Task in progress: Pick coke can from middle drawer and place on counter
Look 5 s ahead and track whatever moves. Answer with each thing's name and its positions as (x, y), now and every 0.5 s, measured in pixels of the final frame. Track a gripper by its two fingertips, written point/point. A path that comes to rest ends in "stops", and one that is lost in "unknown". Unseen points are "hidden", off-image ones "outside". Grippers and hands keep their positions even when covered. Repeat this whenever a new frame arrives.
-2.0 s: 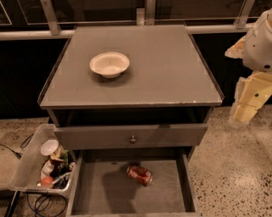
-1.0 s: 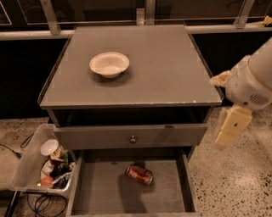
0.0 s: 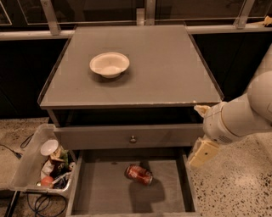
yellow two-finger gripper: (194, 107)/(190, 166) (193, 109)/(189, 168) (184, 117)/(179, 176) (172, 132)/(166, 189) (161, 148)/(155, 205) (155, 154)/(148, 207) (152, 153)/(145, 206) (148, 155)/(142, 205) (147, 159)/(139, 206) (146, 159)/(136, 204) (145, 155)/(134, 196)

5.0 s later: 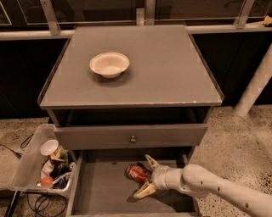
red coke can: (139, 174) (139, 174) (139, 174) (139, 175) (139, 175) (137, 175) (137, 175) (139, 173) (144, 171) (150, 168) (154, 162)
yellow two-finger gripper: (145, 155)/(134, 196) (143, 154)/(131, 194) (140, 155)/(129, 195) (143, 158)/(132, 198) (144, 159)/(133, 198) (141, 164)/(132, 192) (139, 166)/(132, 188) (142, 165)/(135, 183) (147, 162)/(140, 181) (153, 159)/(147, 179) (157, 153)/(152, 174)

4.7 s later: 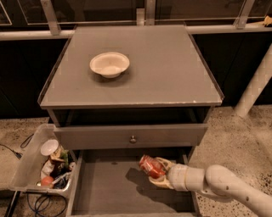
red coke can: (153, 167) (155, 160) (161, 149) (165, 139) (166, 136) (170, 125) (174, 109) (177, 98) (171, 88) (161, 73) (160, 59)
yellow two-finger gripper: (155, 158)/(149, 178) (158, 150)/(153, 172) (163, 138)/(158, 162) (168, 127)/(163, 152) (169, 124)/(164, 150) (172, 112)/(167, 141) (176, 95)/(172, 126) (177, 83)/(175, 116) (172, 73)/(170, 107) (163, 58)/(163, 91) (163, 46)/(161, 76)

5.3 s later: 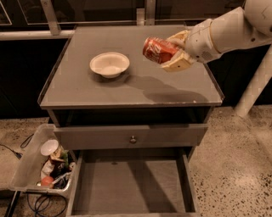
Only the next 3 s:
red coke can: (162, 51) (160, 53) (157, 59) (155, 64) (155, 64) (155, 69) (159, 77)
yellow two-finger gripper: (166, 40)/(161, 67) (166, 44)/(159, 67) (163, 51)/(155, 72) (162, 56)/(153, 76) (162, 56)/(153, 76) (162, 55)/(153, 81) (167, 48)/(154, 92)

